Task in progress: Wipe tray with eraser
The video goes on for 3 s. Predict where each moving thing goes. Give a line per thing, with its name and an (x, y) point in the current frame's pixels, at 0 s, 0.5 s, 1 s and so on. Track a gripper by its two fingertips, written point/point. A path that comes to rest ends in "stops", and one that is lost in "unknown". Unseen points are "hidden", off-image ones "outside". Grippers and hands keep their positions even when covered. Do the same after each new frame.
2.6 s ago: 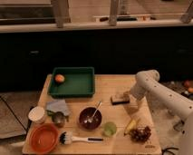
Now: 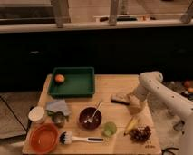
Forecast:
robot's right gripper: (142, 110)/(128, 97) (142, 110)/(128, 97) (143, 110)/(129, 97) (140, 108)/(126, 94) (132, 108)/(121, 93) (125, 108)/(116, 93) (122, 106)/(117, 98)

